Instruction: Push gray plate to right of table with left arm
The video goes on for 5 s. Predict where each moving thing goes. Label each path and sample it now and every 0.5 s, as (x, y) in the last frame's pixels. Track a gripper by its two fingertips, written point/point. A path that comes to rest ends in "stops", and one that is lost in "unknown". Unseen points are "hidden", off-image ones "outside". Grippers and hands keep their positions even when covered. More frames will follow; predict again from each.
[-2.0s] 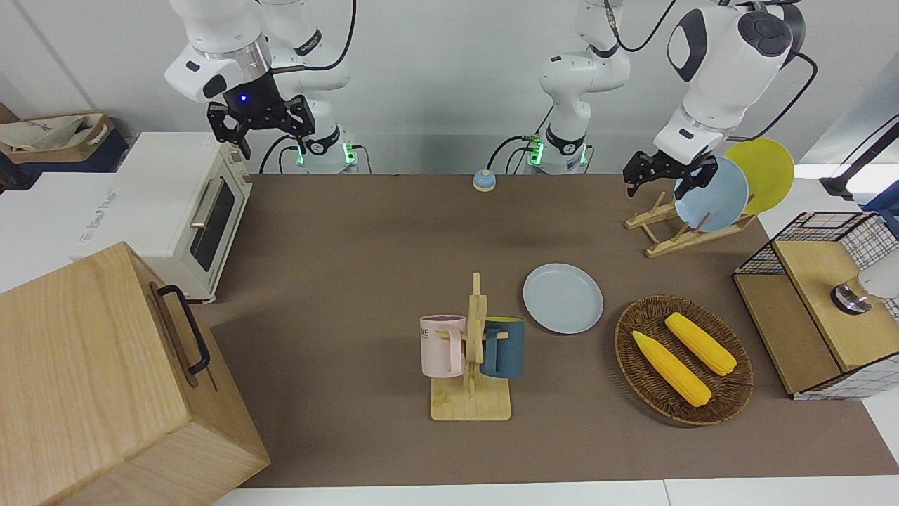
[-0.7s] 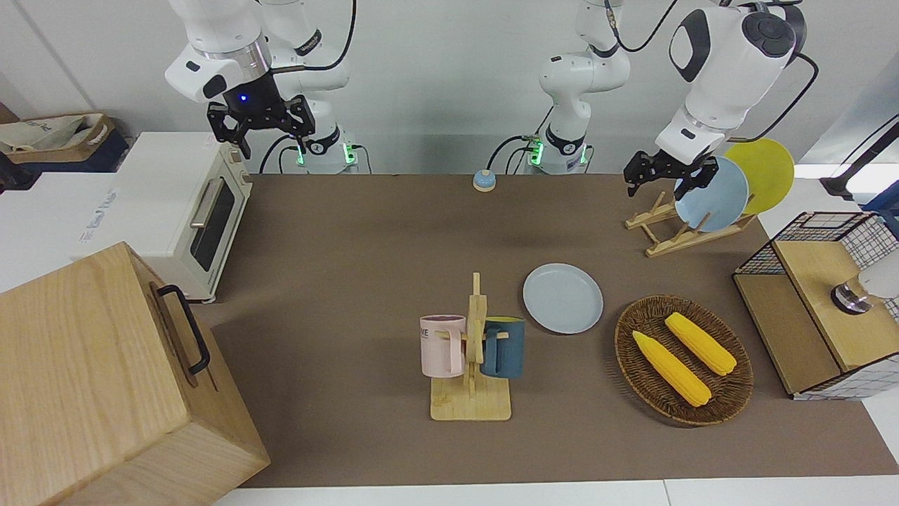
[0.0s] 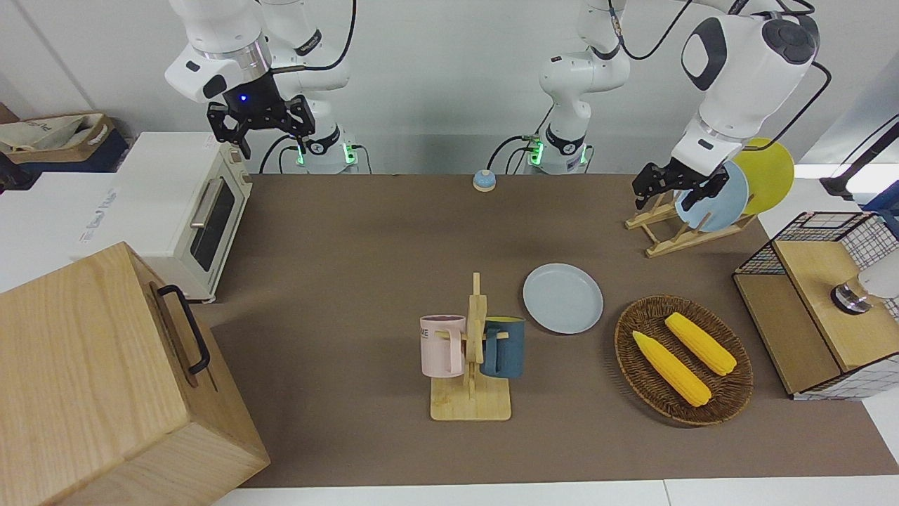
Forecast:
gray plate: (563, 298) (563, 298) (563, 298) (563, 298) (563, 298) (563, 298) (563, 298) (563, 298) (563, 297) (555, 294) (538, 292)
robot's left gripper: (640, 206)/(683, 207) (635, 234)/(672, 229) (621, 255)/(654, 245) (591, 259)/(621, 247) (581, 263)/(607, 249) (582, 271)/(604, 256) (583, 274)/(603, 259) (578, 280)/(600, 265) (582, 281)/(591, 274) (586, 278)/(587, 278) (568, 277)/(569, 276)

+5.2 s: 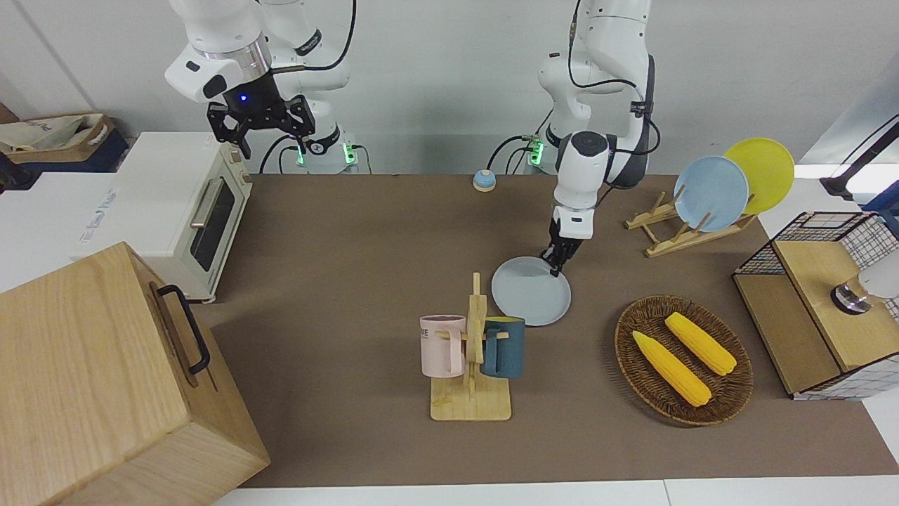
gray plate: (531, 291) (489, 279) (447, 261) (410, 258) (390, 259) (374, 261) stops
robot's left gripper: (553, 274)/(554, 274) (508, 259)/(509, 258) (467, 242)/(467, 241) (432, 237)/(432, 237) (404, 238)/(404, 237) (391, 240)/(392, 239) (387, 250)/(401, 236) (397, 253)/(420, 231) (441, 241)/(472, 219) (507, 216)/(547, 201) (593, 184)/(639, 179)

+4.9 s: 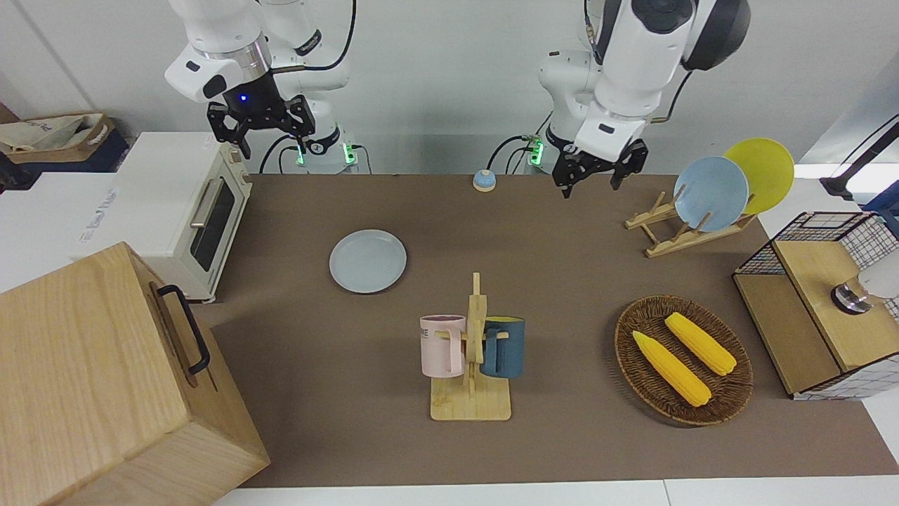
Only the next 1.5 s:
robot's left gripper: (571, 193)/(616, 186) (642, 167)/(690, 165) (657, 165)/(704, 165) (641, 160)/(685, 161)

